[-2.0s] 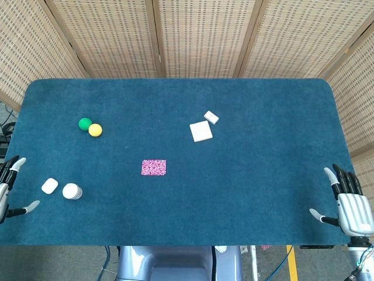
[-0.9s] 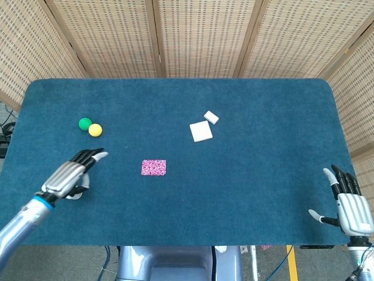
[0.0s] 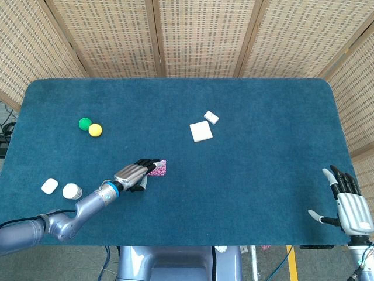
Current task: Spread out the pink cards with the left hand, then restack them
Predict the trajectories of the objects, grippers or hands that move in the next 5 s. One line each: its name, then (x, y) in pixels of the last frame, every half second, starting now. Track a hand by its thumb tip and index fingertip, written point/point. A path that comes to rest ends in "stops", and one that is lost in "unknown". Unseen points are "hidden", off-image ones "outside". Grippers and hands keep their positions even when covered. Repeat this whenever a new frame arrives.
pink patterned card: (154, 167) (154, 167) (153, 171) (153, 176) (153, 180) (153, 180) (153, 180) (154, 188) (154, 191) stops
left robot hand: (146, 177)/(164, 163) (147, 180)/(164, 169) (146, 186)/(162, 177) (144, 195)/(162, 186) (144, 204)/(163, 195) (147, 198)/(166, 188) (147, 193)/(164, 184) (147, 201)/(165, 193) (149, 194)/(168, 183) (153, 184)/(170, 174) (149, 185)/(165, 174)

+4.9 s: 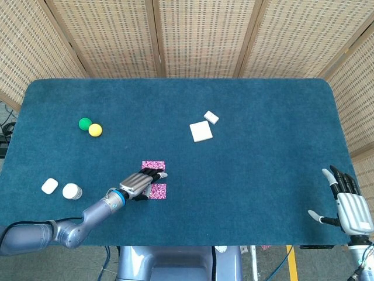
pink patterned card: (153, 170) (144, 166) (130, 162) (122, 160) (117, 159) stops
left robot hand: (151, 186)/(167, 175) (142, 182)/(158, 172) (129, 177)/(143, 166) (124, 179)/(135, 153) (126, 178)/(135, 147) (143, 175)/(150, 155) (148, 175)/(154, 157) stops

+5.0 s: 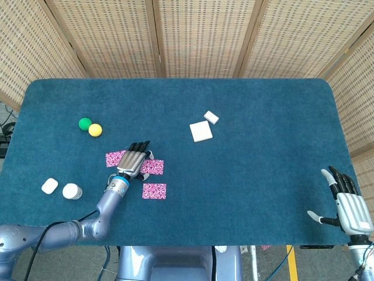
pink patterned card: (152, 167) (151, 165) (151, 170) (153, 179) (154, 189) (154, 193) (153, 194) (154, 190) stops
left robot hand: (148, 174)/(153, 159) (148, 173)/(152, 157) (147, 174)/(150, 163) (148, 184)/(152, 172) (149, 195)/(153, 182) (148, 200)/(154, 183) (148, 201)/(151, 187) (149, 198)/(155, 180) (142, 188)/(149, 166) (127, 174)/(131, 151) (116, 169)/(117, 147)

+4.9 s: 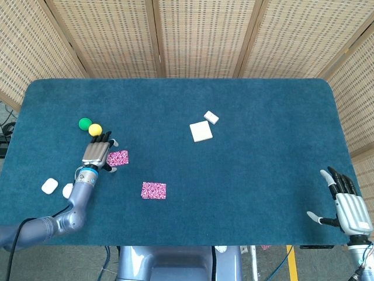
pink patterned card: (117, 159) (117, 159) (117, 160) (118, 160) (119, 159) (126, 161) (139, 173) (148, 183) (153, 188) (155, 190) (156, 190)
left robot hand: (116, 169)/(117, 146) (117, 169)/(117, 150) (117, 169)/(116, 153) (118, 168)/(117, 154) (118, 166)/(118, 152) (125, 169)/(125, 155) (137, 181)/(139, 166) (146, 191)/(149, 176) (150, 196)/(154, 180) (151, 198)/(155, 182) (152, 198)/(157, 181)

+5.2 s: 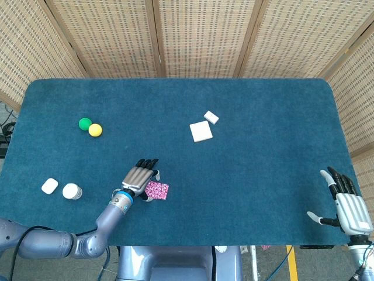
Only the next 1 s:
left robot hand: (152, 198)/(158, 180) (145, 186)/(155, 148) (69, 187)/(61, 146)

